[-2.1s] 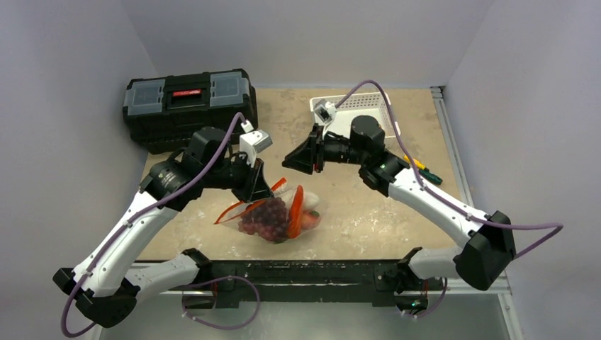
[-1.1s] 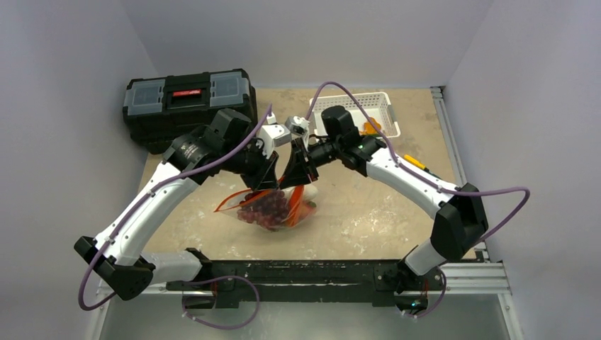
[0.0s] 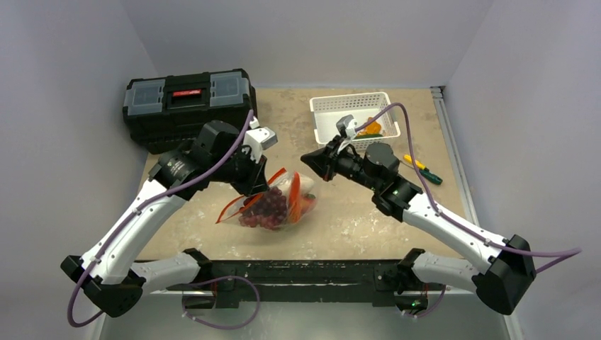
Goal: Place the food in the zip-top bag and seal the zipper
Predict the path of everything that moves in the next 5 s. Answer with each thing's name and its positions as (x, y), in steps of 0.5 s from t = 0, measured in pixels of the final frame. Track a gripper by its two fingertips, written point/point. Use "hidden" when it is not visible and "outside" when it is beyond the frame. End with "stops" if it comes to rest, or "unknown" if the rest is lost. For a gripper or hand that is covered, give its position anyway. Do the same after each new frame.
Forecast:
robot's left gripper: (267, 186)/(269, 188) (272, 186)/(273, 187) (273, 187)/(274, 188) (273, 187)/(275, 188) (273, 185)/(274, 187) (279, 179)/(280, 180) (271, 190)/(272, 191) (270, 190)/(272, 191) (271, 191)/(273, 192) (270, 191)/(271, 193) (271, 184)/(273, 185)
robot's right gripper: (301, 157)/(303, 156) (283, 174)/(286, 161) (278, 177)/(278, 170) (275, 183)/(275, 179) (274, 180)/(274, 179) (292, 165)/(293, 165) (307, 154)/(309, 153) (280, 177)/(285, 167) (274, 184)/(274, 180) (269, 185)/(269, 184) (286, 166)/(288, 165)

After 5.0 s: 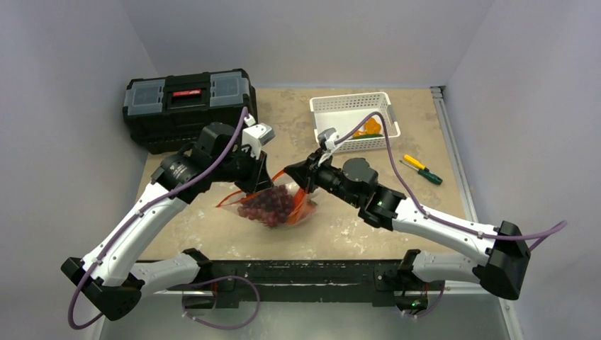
clear zip-top bag of food: (272, 201) (267, 202) (260, 203) (262, 202) (265, 201) (268, 199) (269, 197) (279, 194) (293, 201) (278, 217) (259, 217)
robot's left gripper: (271, 184)/(273, 185) (268, 187)/(270, 188) (261, 188)/(262, 189) (266, 190)/(267, 192) (268, 191)/(270, 193) (266, 186)/(267, 188) (256, 186)/(257, 187) (242, 197)/(244, 198) (214, 191)/(237, 200) (180, 187)/(206, 192) (186, 186)/(213, 192)
robot's right gripper: (287, 166)/(288, 165) (293, 165)/(294, 164) (288, 168)/(300, 153) (288, 174)/(297, 153) (277, 189)/(277, 183) (284, 180)/(285, 178) (292, 167)/(293, 166) (304, 159)/(305, 159) (297, 174)/(298, 173) (269, 198)/(269, 197) (288, 193)/(288, 193)

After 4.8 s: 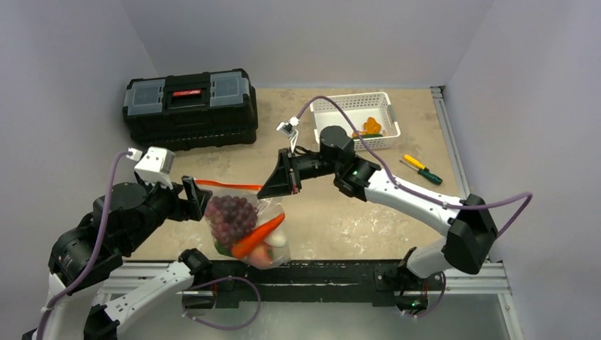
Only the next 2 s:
clear zip-top bag of food: (244, 224) (276, 210) (283, 207) stops
robot's left gripper: (184, 185)/(211, 190) (191, 188)/(217, 195) (170, 187)/(200, 194) (111, 184)/(146, 187) (105, 182)/(141, 185)
robot's right gripper: (258, 194)/(258, 193) (311, 190)/(312, 191) (338, 163)/(358, 161) (409, 124)/(447, 125) (435, 121)/(472, 129)

